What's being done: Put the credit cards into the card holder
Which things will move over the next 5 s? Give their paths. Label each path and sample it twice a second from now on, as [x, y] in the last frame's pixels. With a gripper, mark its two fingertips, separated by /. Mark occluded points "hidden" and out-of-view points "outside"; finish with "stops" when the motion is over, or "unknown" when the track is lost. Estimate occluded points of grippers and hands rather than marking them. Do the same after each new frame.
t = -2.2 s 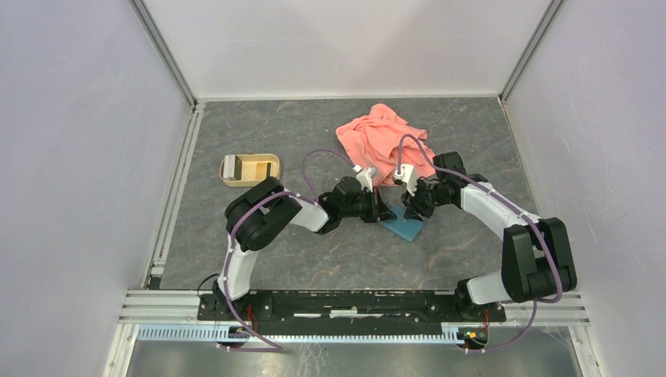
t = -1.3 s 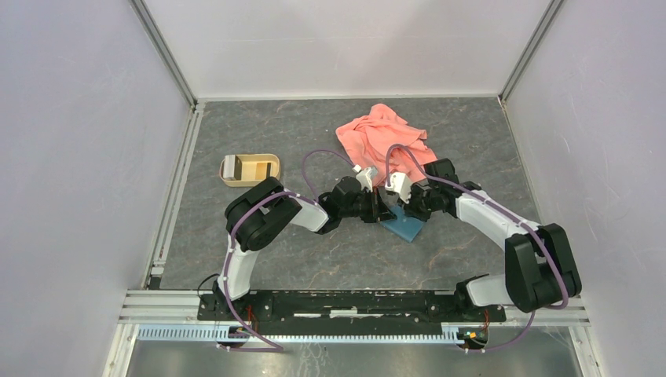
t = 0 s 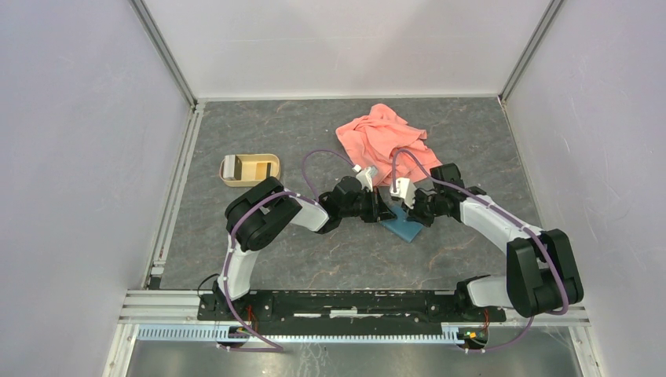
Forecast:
robot's left gripper: [395, 216]/[395, 216] [395, 216]/[395, 216] [395, 216]/[395, 216] [395, 217]/[395, 217] [396, 217]/[396, 217] [396, 217]/[396, 217] [395, 216]/[396, 216] [387, 193]/[392, 194] [317, 153]/[340, 160] [280, 149]/[307, 156] unknown
robot's right gripper: [406, 218]/[406, 218] [405, 218]/[405, 218] [405, 219]/[405, 219] [404, 221]/[404, 221] [404, 221]/[404, 221] [404, 223]/[404, 223] [404, 225]/[404, 220] [416, 216]/[422, 189] [446, 166]/[475, 146] [449, 152]/[483, 135] unknown

